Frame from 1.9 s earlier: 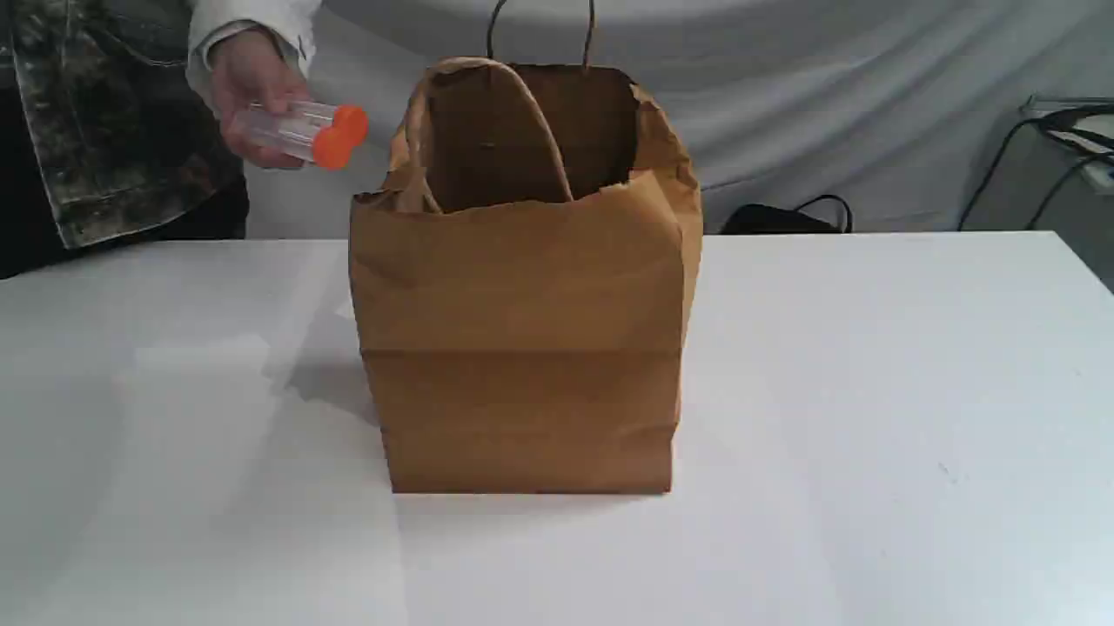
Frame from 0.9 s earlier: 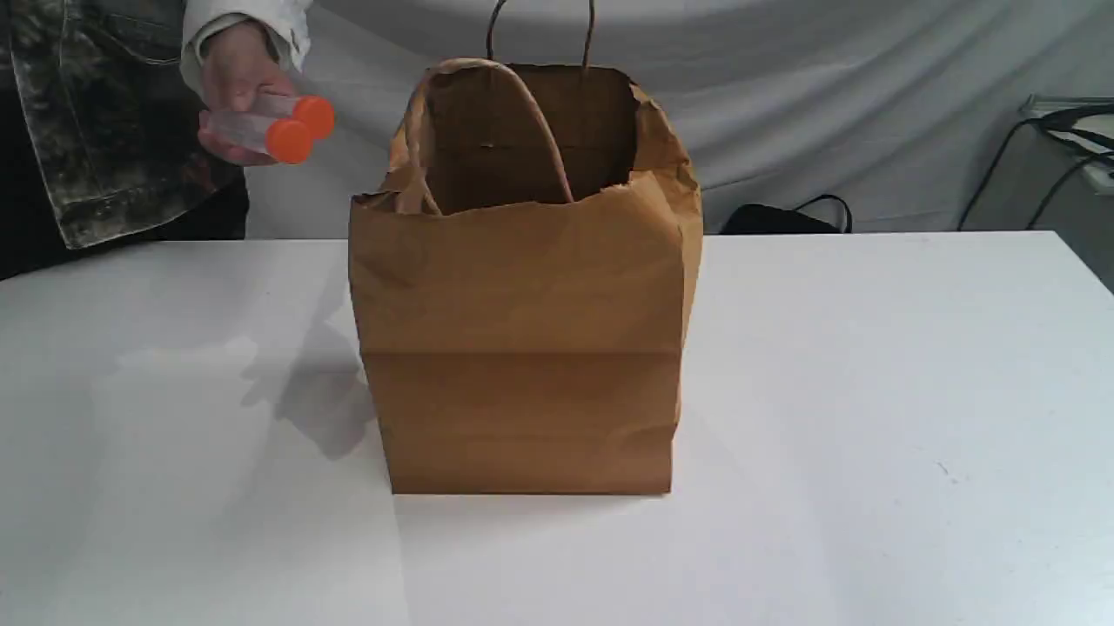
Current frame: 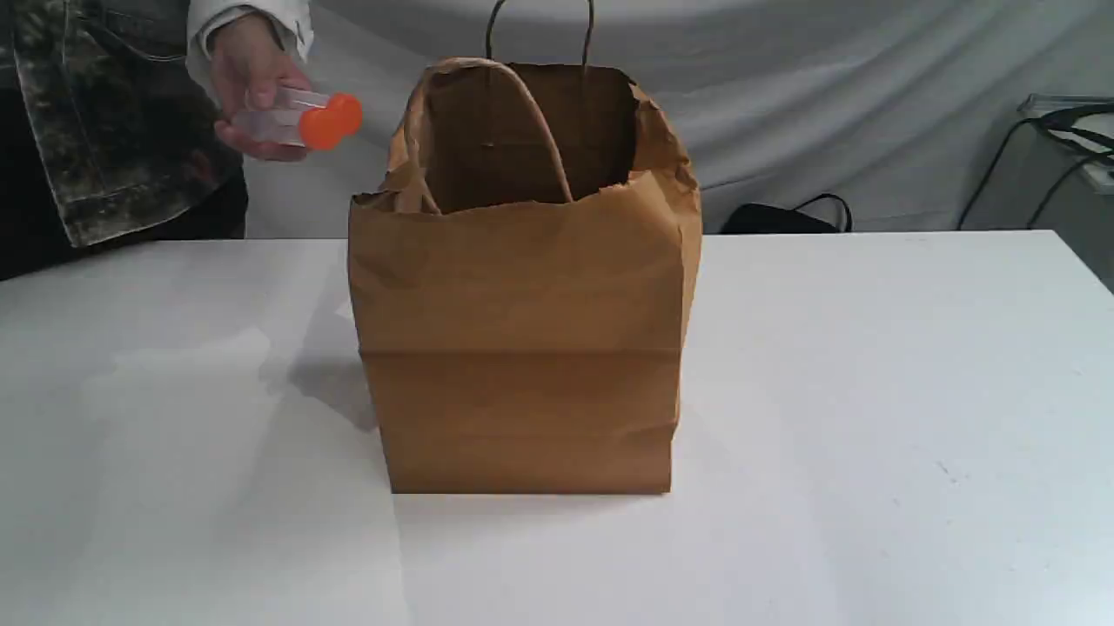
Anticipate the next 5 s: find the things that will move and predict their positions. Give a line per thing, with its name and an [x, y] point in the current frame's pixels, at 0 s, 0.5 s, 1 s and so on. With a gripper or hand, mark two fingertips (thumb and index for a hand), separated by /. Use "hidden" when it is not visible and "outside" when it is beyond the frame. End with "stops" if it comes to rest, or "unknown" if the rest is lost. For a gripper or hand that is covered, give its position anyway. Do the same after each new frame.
robot's left gripper: outside outside outside [378, 42]/[402, 43] [422, 3]/[458, 9] outside/[454, 74] [458, 12]/[482, 109] [472, 39]/[501, 128] [468, 104]/[484, 138] [474, 123]/[474, 124] [474, 127]/[474, 127]

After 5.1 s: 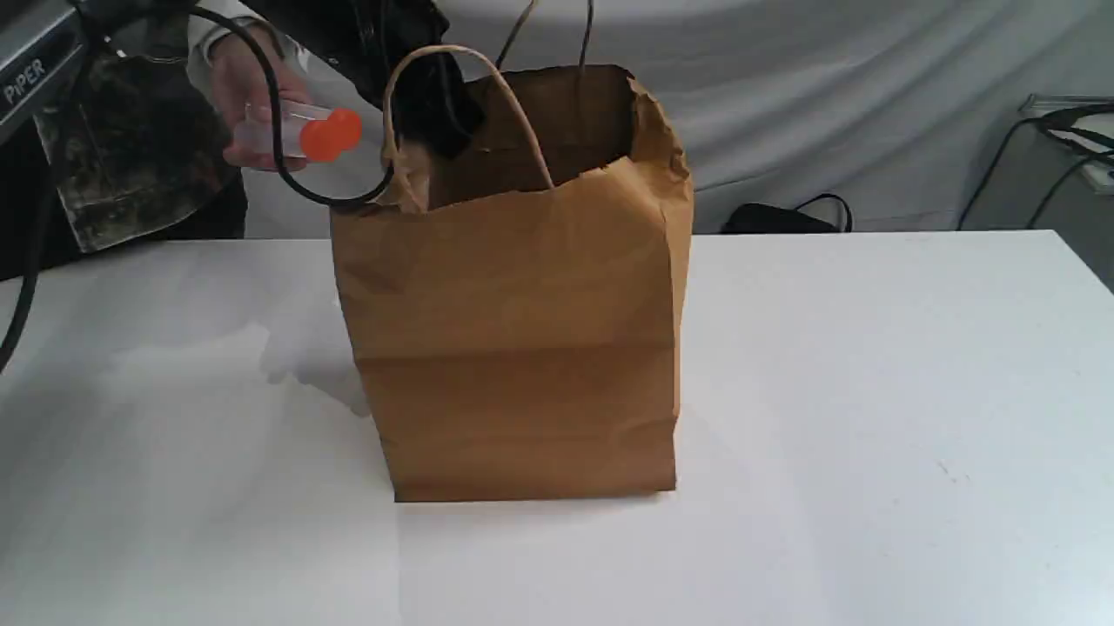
brown paper bag: [515, 282] [519, 290] [519, 290] [519, 290] [520, 293] [517, 301] [515, 308] [504, 310] [488, 306] [477, 303] [458, 259]
clear tube with orange cap: [285, 137] [280, 139] [280, 139] [281, 139] [297, 121] [336, 77] [374, 33] hidden hidden hidden hidden
person's hand: [265, 118]/[303, 163] [261, 120]/[299, 165] [259, 118]/[298, 163] [261, 118]/[299, 164] [263, 118]/[301, 165] outside outside [393, 31]/[428, 38] outside outside [227, 158]/[255, 165]
robot's left gripper: [477, 128]/[477, 128] [489, 129]/[489, 129] [489, 130]/[489, 130] [489, 131]/[489, 131] [488, 139]/[488, 139] [417, 108]/[417, 108] [420, 252]/[420, 252] [380, 304]/[381, 304] [374, 302]/[375, 302] [364, 249]/[364, 249] [365, 95]/[366, 95]
robot's right gripper: outside outside outside [541, 188]/[579, 103] [455, 101]/[485, 69] [433, 88]/[434, 87] outside outside outside outside [426, 108]/[426, 107]

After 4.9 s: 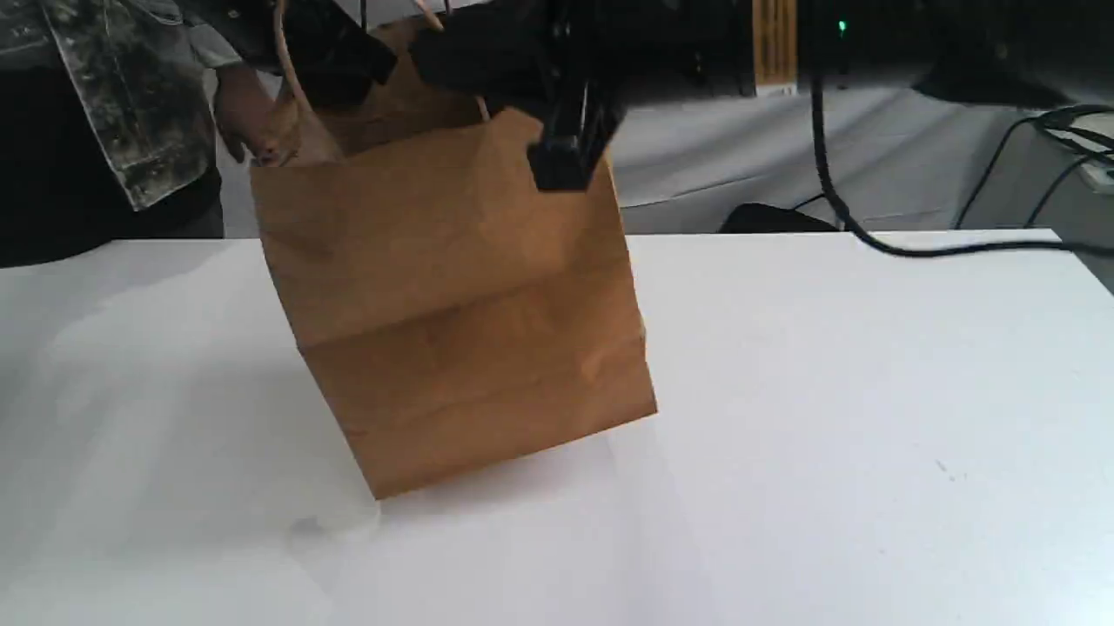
brown paper bag: [454, 261] [475, 254] [486, 256] stops
person's hand: [237, 160]/[270, 162] [188, 151]/[195, 177] [177, 144]/[187, 166] [175, 143]/[184, 166] [157, 157]/[168, 180] [159, 157]/[170, 179] [170, 148]/[179, 171] stops
robot's left gripper: [361, 98]/[361, 98] [374, 89]/[375, 90] [359, 61]/[422, 82] [335, 32]/[402, 59] outside outside outside outside/[158, 103] outside outside outside/[3, 591]
robot's right gripper: [409, 62]/[410, 61] [482, 102]/[484, 100] [452, 128]/[532, 36] [491, 55]/outside outside outside outside outside outside outside outside

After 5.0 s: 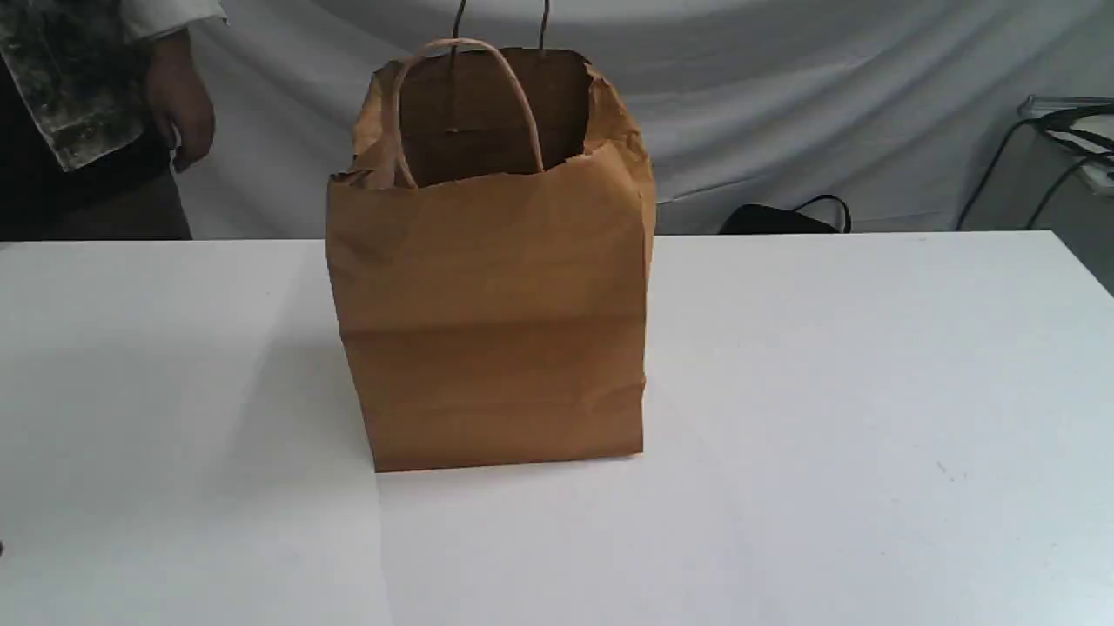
person's hand: [171, 146]/[178, 170] [169, 148]/[176, 172] [184, 139]/[191, 160] [192, 134]/[199, 152] [189, 134]/[197, 153] [186, 136]/[192, 157] [181, 138]/[187, 159] [168, 143]/[176, 164] [148, 148]/[165, 167] outside outside
robot's left gripper: outside/[3, 591] [49, 539]/outside outside [89, 613]/outside outside outside outside outside stops

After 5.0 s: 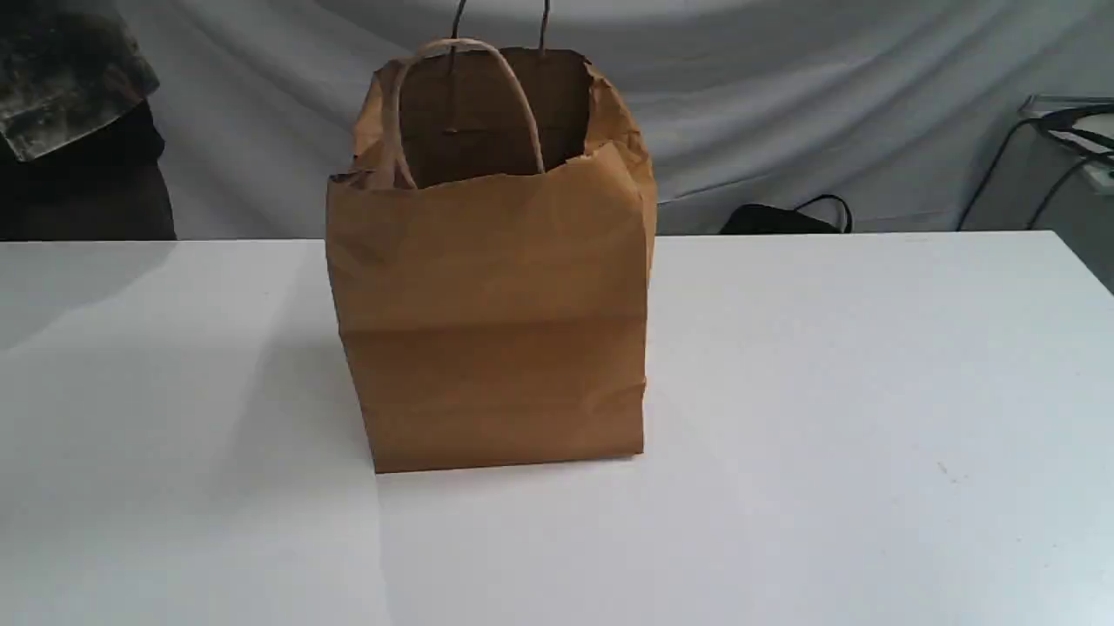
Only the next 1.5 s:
person's hand: outside outside [179, 136]/[205, 156] [178, 122]/[184, 134]

